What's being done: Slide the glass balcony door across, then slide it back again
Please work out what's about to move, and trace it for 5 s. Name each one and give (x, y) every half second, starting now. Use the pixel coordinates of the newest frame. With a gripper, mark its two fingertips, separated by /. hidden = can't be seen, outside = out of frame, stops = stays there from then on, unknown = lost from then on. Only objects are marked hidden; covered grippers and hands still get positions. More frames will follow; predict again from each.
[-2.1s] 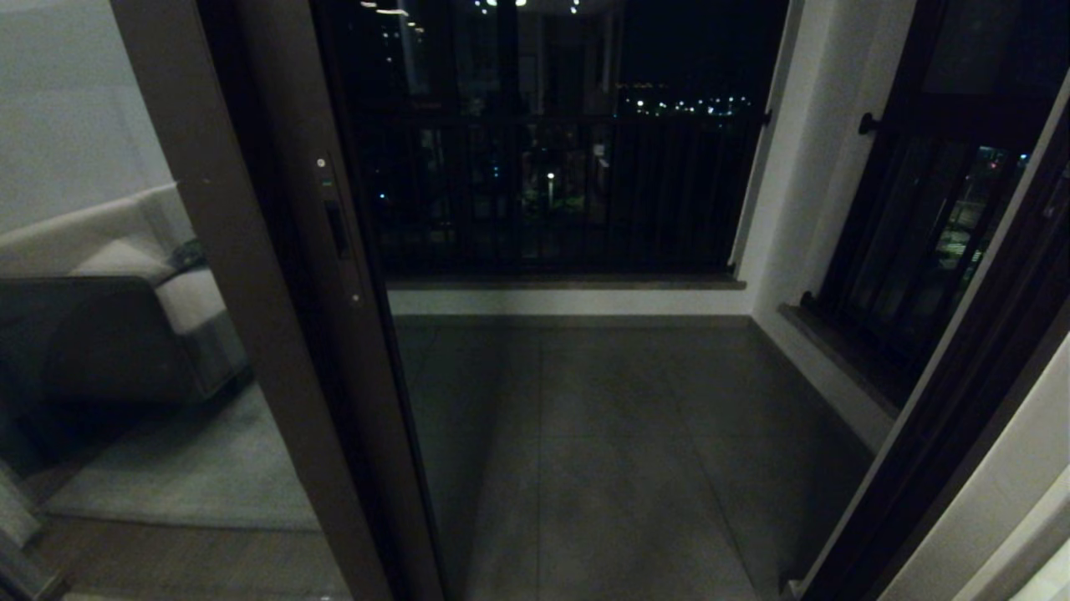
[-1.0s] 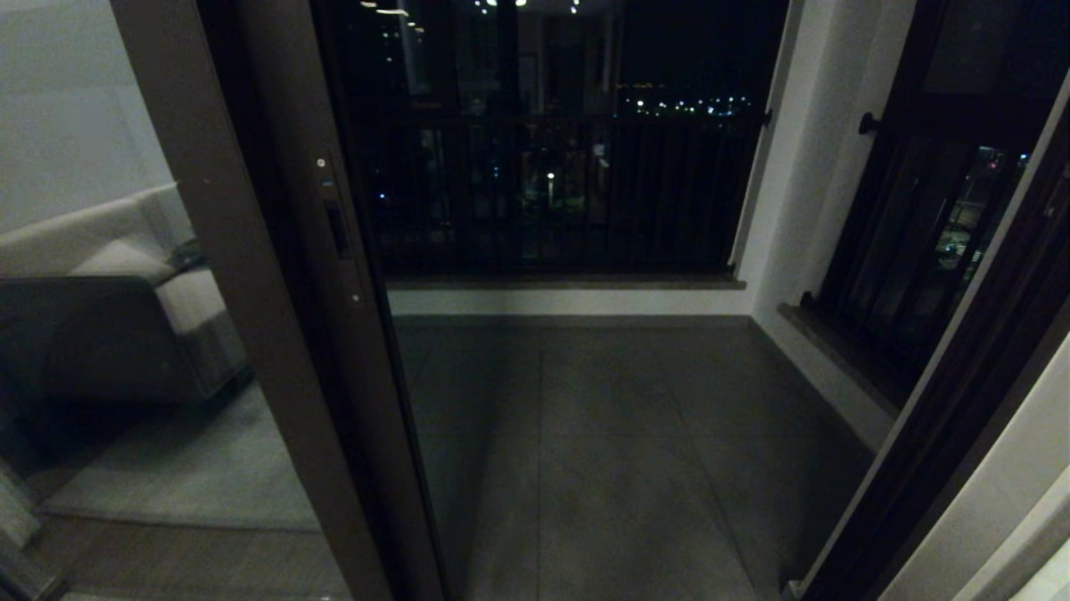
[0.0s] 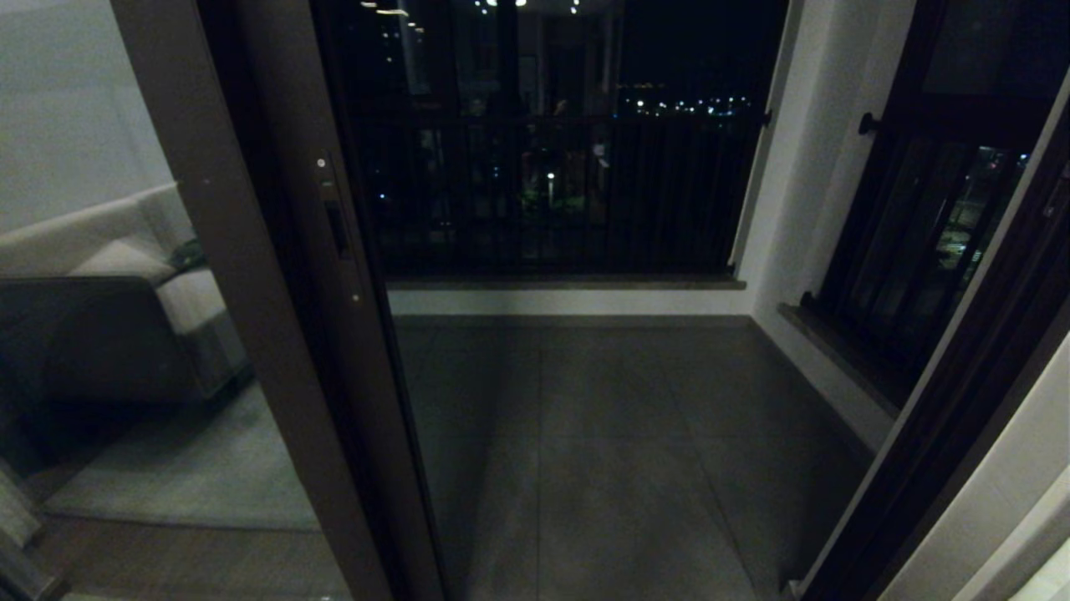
left gripper: outside outside (104, 266)/(101, 253) (270, 212)/(266, 202) (356, 186)/(353, 178) (356, 174)/(353, 165) (349, 196)/(345, 188) (363, 207)/(359, 200) (385, 212)/(381, 206) (407, 218)/(403, 211) (411, 220)/(407, 213)

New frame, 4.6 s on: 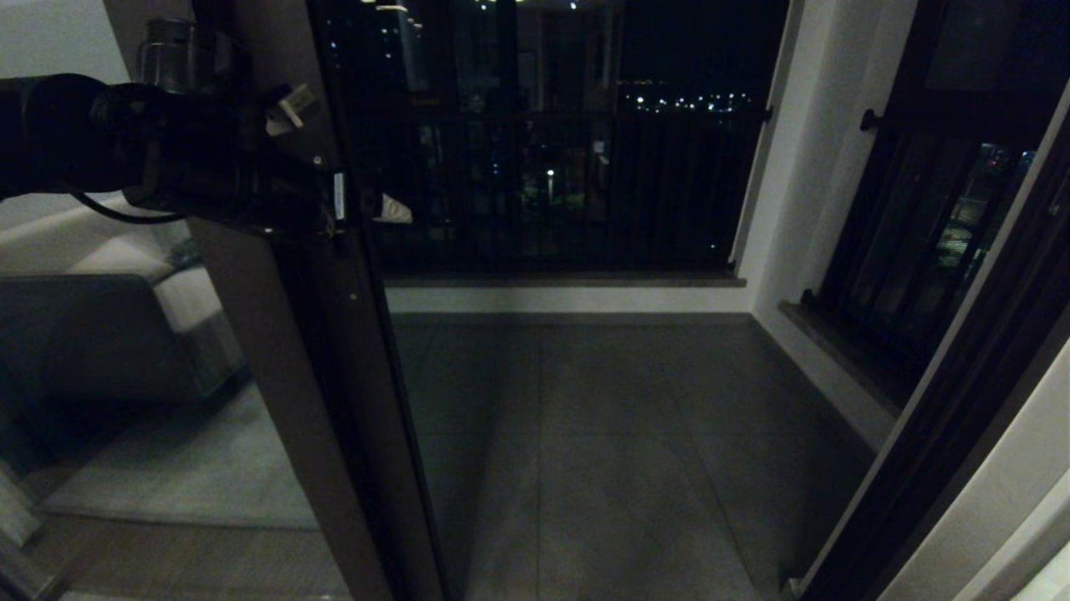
sliding glass door: (214, 297) (214, 297) (214, 297) (214, 297) (215, 297) (217, 297) (220, 297) (232, 297) (254, 296) stops
left gripper: (411, 219)/(408, 212) (411, 220)/(407, 213) (410, 222)/(406, 215) (413, 222)/(410, 215) (418, 222)/(415, 215) (422, 221)/(419, 215) (427, 221)/(423, 214) (442, 222)/(439, 216) (477, 225)/(475, 218) stops

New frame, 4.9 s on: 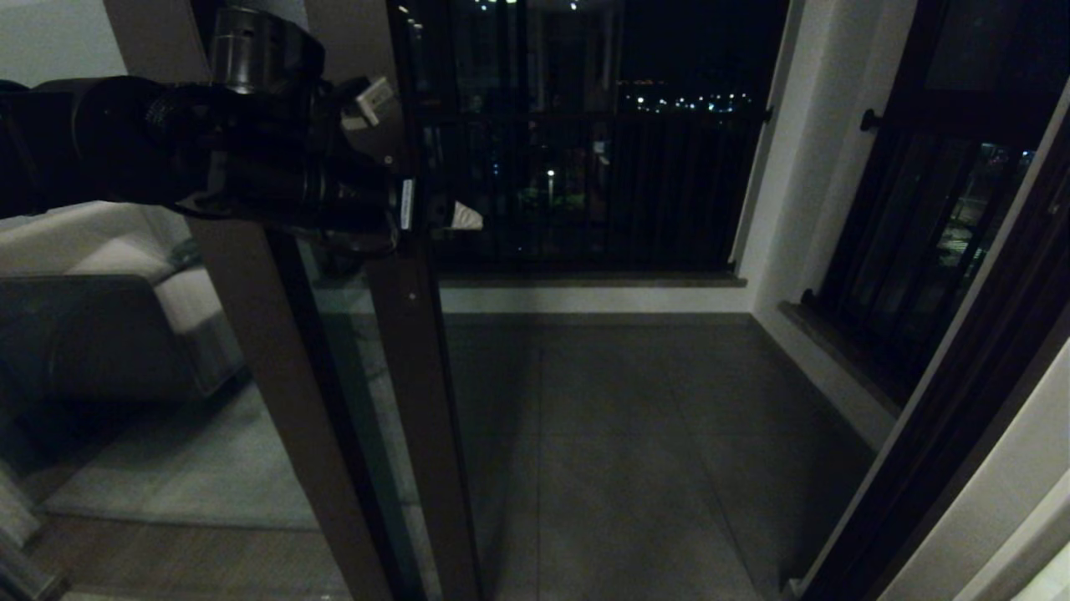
sliding glass door: (262, 296) (263, 296) (264, 296) (264, 296) (264, 296) (264, 296) (266, 296) (268, 296) (273, 296) (286, 296) (301, 296)
left gripper: (481, 224)/(480, 217) (483, 228)/(481, 221) (485, 232)/(483, 225) (479, 232)/(477, 226) (465, 232)/(464, 226) (473, 229)/(471, 222) (478, 230)/(476, 224) (483, 229)/(481, 223) (489, 229)/(487, 222) (507, 232)/(506, 225) (528, 235)/(526, 228)

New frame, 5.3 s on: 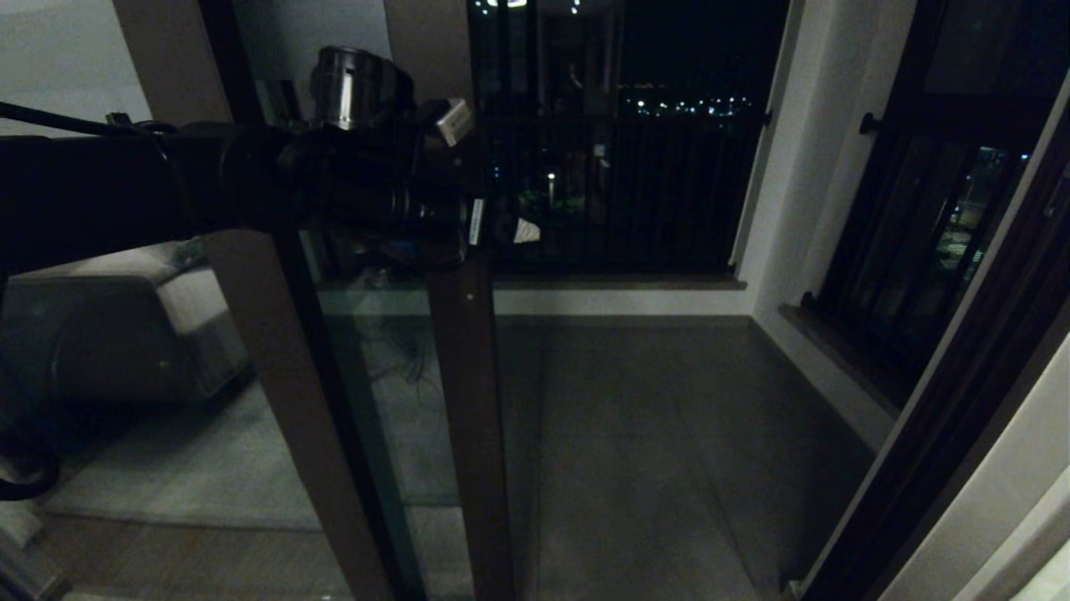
sliding glass door: (311, 296) (314, 296) (317, 296) (321, 296) (339, 294) (357, 294) (367, 294) (372, 294) (391, 292) (404, 292) (405, 292)
left gripper: (540, 237)/(538, 230) (545, 237)/(543, 230) (550, 237)/(548, 230) (555, 237)/(553, 230) (575, 244)/(575, 236) (600, 256)/(598, 247) (613, 257)/(611, 249) (620, 257)/(620, 249) (642, 272)/(642, 264) (661, 278)/(661, 272) (648, 271)/(648, 262)

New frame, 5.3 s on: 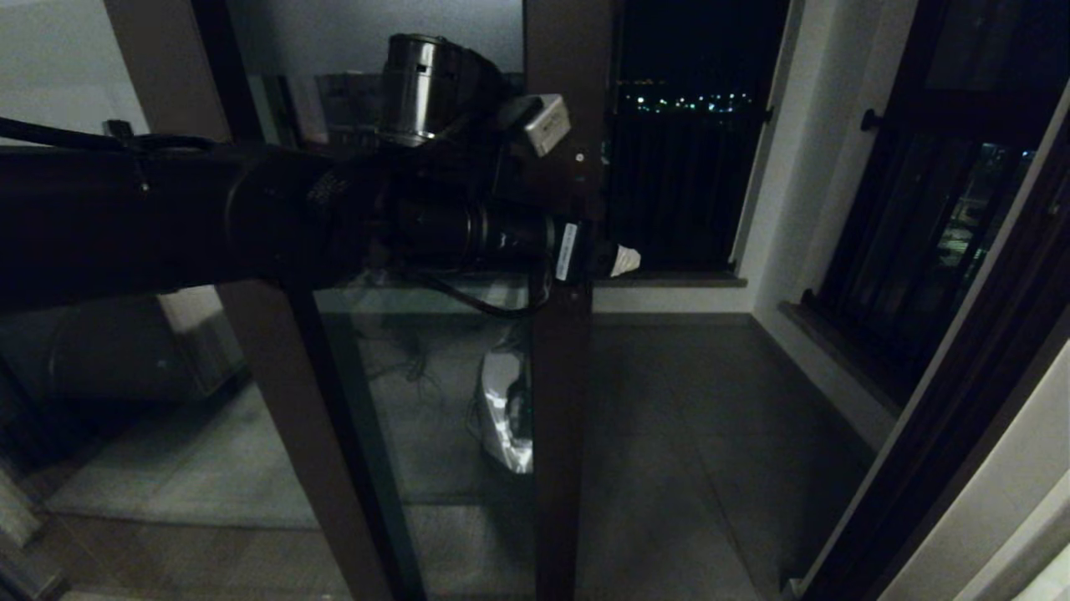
left gripper: (639, 265)/(639, 255) (555, 275)/(555, 263) (314, 286)/(311, 274) (130, 294)/(125, 280) outside outside outside outside outside outside outside

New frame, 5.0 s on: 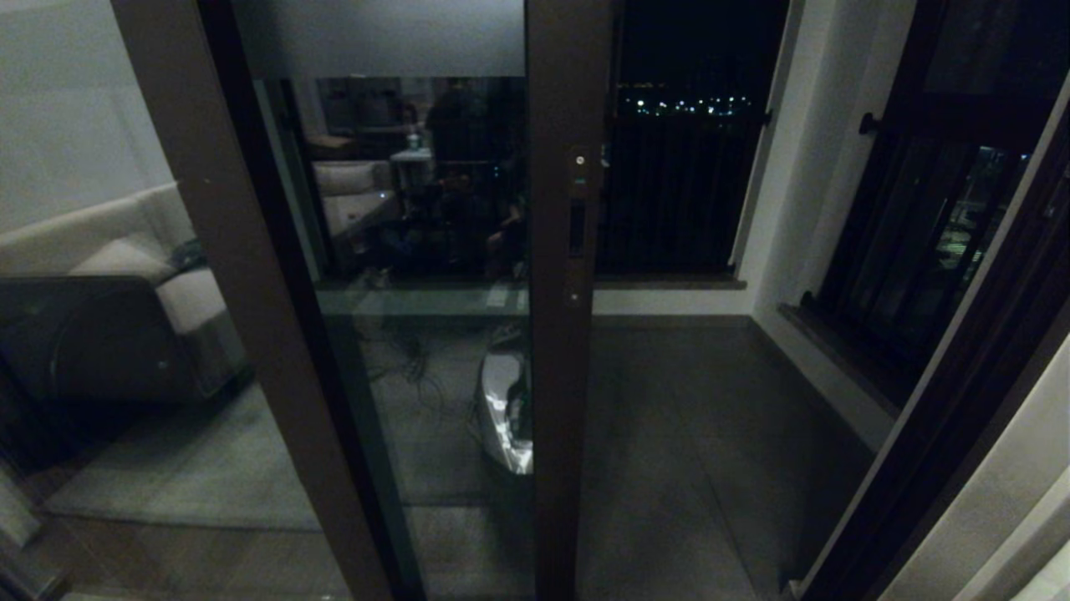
right gripper: outside outside (1003, 357)/(1008, 347) (935, 331)/(939, 321) (851, 304)/(854, 294) (743, 273)/(744, 264) (634, 243)/(634, 235) (587, 246)/(587, 239) (574, 239)/(574, 232) (572, 231)/(572, 224) (575, 229)/(575, 222)

